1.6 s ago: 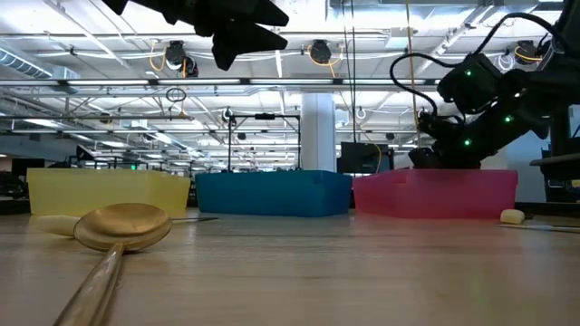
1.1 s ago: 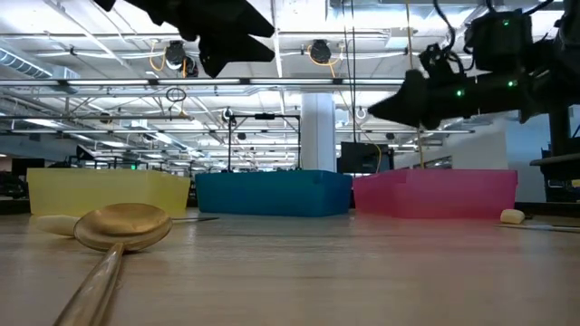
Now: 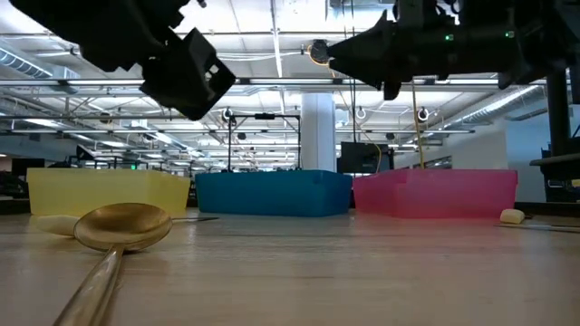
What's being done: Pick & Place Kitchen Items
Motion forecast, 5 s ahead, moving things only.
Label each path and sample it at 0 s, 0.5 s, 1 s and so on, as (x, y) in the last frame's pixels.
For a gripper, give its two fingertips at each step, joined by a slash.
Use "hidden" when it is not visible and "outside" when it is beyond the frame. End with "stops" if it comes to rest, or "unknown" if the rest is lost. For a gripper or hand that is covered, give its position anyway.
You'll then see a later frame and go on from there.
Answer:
gold spoon: (111, 252) (111, 252) (111, 252) (111, 252) (111, 252) (139, 259) (193, 242) (234, 192) (277, 168) (287, 156) (287, 157)
robot's left gripper: (201, 95)/(149, 54) (242, 116)/(206, 95) (272, 87)/(246, 62) (284, 62)/(261, 32) (173, 209)/(84, 218) (135, 291)/(83, 304) (161, 248)/(158, 249) (240, 190)/(238, 191) (292, 164)/(291, 165) (302, 154)/(302, 155) (300, 157)/(299, 158)
robot's right gripper: (327, 56)/(330, 67) (292, 87)/(296, 99) (308, 47)/(305, 68) (325, 52)/(323, 73) (319, 63)/(319, 82) (315, 68)/(316, 86) (311, 81)/(314, 96) (320, 126)/(320, 131) (312, 160)/(316, 160) (314, 180)/(318, 178) (314, 172)/(315, 172)

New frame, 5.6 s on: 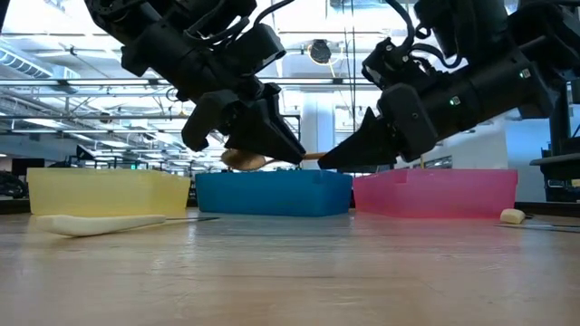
gold spoon: (290, 158) (301, 155) (351, 108) (395, 122) (419, 161) hidden hidden hidden hidden hidden hidden
robot's left gripper: (302, 154)/(299, 158) (308, 139)/(306, 146) (310, 129)/(307, 133) (307, 132)/(304, 136) (307, 132)/(303, 136) (308, 132)/(304, 137) (306, 133)/(304, 136) (251, 120)/(250, 120) (157, 178)/(164, 176) (134, 201)/(144, 200) (139, 214)/(153, 214)
robot's right gripper: (318, 170)/(319, 170) (324, 167)/(325, 167) (353, 108)/(355, 108) (402, 128)/(405, 129) (414, 169)/(416, 170) (418, 190)/(421, 189) (411, 192)/(418, 191) (390, 164)/(399, 165) (362, 123)/(366, 129) (373, 126)/(374, 132) (390, 116)/(391, 123)

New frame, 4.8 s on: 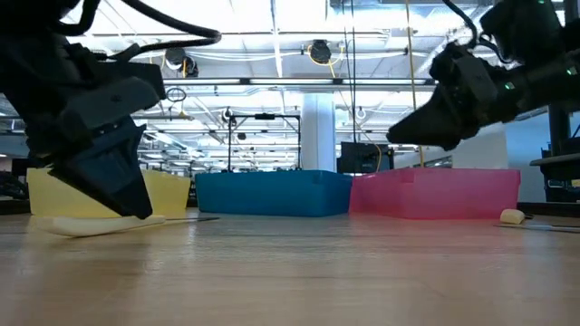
cream-handled knife: (118, 224) (118, 224) (119, 223) (121, 223) (122, 211) (123, 183) (124, 154) (125, 137) hidden hidden hidden
robot's left gripper: (135, 214)/(147, 214) (143, 214)/(157, 213) (142, 227)/(155, 229) (146, 230)/(150, 231) (155, 201)/(159, 201) (162, 129)/(165, 129) (146, 131)/(150, 132) (125, 155)/(129, 156) (126, 184)/(130, 185) (125, 187)/(130, 188) (108, 192)/(114, 193)
robot's right gripper: (387, 134)/(388, 141) (393, 120)/(394, 127) (399, 134)/(400, 142) (421, 126)/(416, 136) (424, 124)/(420, 134) stops

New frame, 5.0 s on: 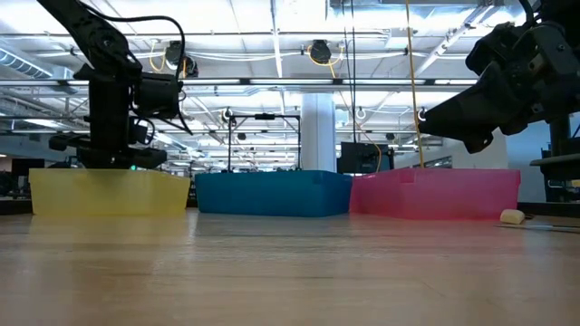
robot's left gripper: (108, 192)/(114, 193) (107, 192)/(115, 194) (110, 191)/(119, 193) (124, 185)/(132, 187) (172, 129)/(178, 127) (213, 112)/(215, 108) (220, 122)/(221, 119) (218, 119)/(219, 117) (222, 128)/(224, 126) stops
robot's right gripper: (424, 121)/(419, 131) (424, 121)/(419, 131) (424, 121)/(419, 131) (422, 124)/(418, 132) (420, 146)/(419, 153) (421, 35)/(408, 53) (376, 14)/(371, 31) (528, 119)/(519, 135) outside outside outside

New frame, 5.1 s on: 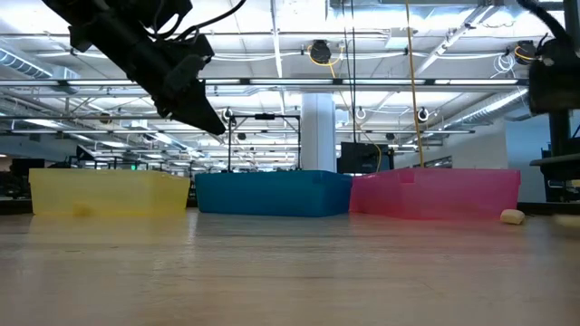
cream-handled knife: (571, 222) (430, 125) (323, 54) (305, 20) (287, 7) (242, 5) (230, 5) (230, 5) (224, 16) (236, 21) (244, 8)
robot's left gripper: (223, 132)/(225, 130) (230, 114)/(232, 111) (229, 77)/(228, 72) (231, 42)/(229, 36) (235, 28)/(234, 21) (238, 24)/(237, 16) (239, 18)/(237, 10) (241, 8)/outside (233, 25)/(231, 17) (229, 29)/(227, 20) (234, 19)/(233, 10)
robot's right gripper: outside (421, 135)/(421, 138) (310, 47)/(311, 50) outside outside outside outside outside outside outside outside

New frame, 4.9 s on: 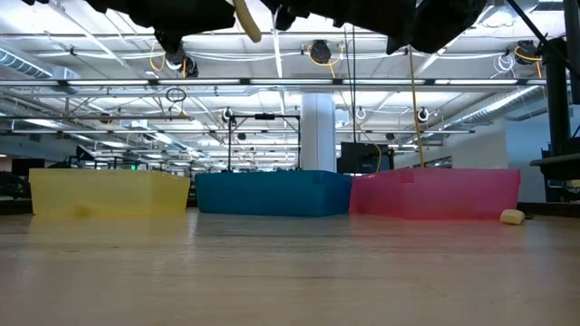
cream-handled knife: (243, 9) (248, 6) (256, 7) (257, 99) (253, 231) (252, 230) (255, 231) (259, 232) (267, 231) (278, 229) (303, 223)
robot's left gripper: (235, 20)/(234, 11) outside (246, 10)/outside (247, 5)/outside (228, 65)/(225, 59) (233, 70)/(228, 65) (237, 123)/(232, 122) (245, 155)/(239, 154) (249, 207)/(230, 221) (228, 230)/(205, 241) (216, 237)/(210, 239)
robot's right gripper: outside outside outside outside (235, 47)/(236, 49) (270, 138)/(276, 142) (272, 216)/(279, 214) (258, 224)/(264, 220) (248, 214)/(253, 212) (246, 195)/(252, 193) (251, 168)/(256, 168)

